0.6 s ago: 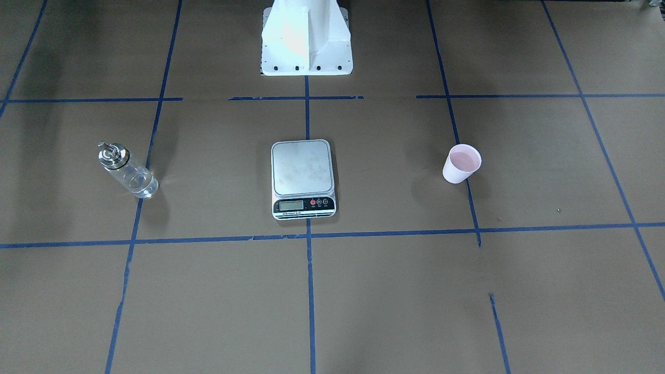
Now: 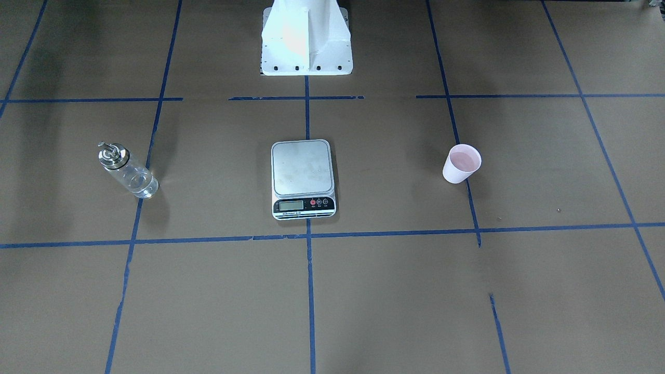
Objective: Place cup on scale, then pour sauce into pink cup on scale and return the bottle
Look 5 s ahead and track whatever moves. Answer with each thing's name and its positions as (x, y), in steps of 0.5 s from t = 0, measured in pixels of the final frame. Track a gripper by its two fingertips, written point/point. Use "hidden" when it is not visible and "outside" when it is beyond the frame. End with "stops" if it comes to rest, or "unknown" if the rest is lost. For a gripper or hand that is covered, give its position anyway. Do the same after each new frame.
pink cup: (461, 164) (461, 164) (461, 164) (461, 164) (461, 164) (461, 164) (456, 165) (431, 168) (368, 163) (318, 157) (312, 158)
robot's left gripper: outside outside (576, 161)/(539, 151) (525, 163)/(492, 155) (504, 170)/(472, 162) (490, 166)/(462, 158) (476, 164)/(464, 161) (456, 170)/(455, 170) (382, 160)/(381, 160) (319, 157)/(318, 157) (317, 157)/(316, 157)
robot's right gripper: outside outside outside outside outside outside outside outside outside (1, 162)/outside (30, 159)/outside

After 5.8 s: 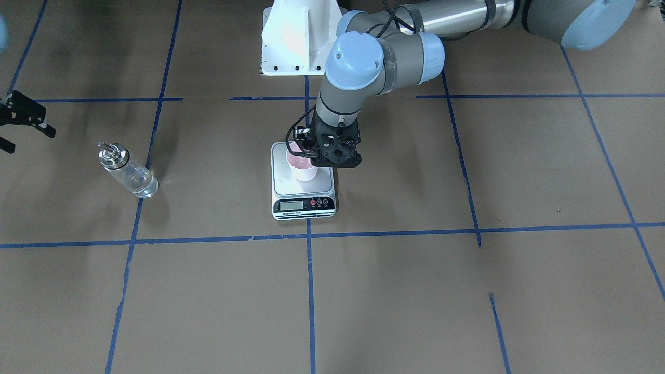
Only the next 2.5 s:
robot's left gripper: (329, 156)/(313, 156) (354, 149)/(338, 147) (430, 173)/(412, 171) (487, 193)/(467, 189) (512, 203)/(491, 198) (514, 203)/(492, 198)
robot's right gripper: (53, 136)/(16, 150) (93, 125)/(56, 137) (144, 131)/(109, 139) (152, 143)/(116, 146) (148, 147)/(110, 148) (144, 151)/(105, 151)

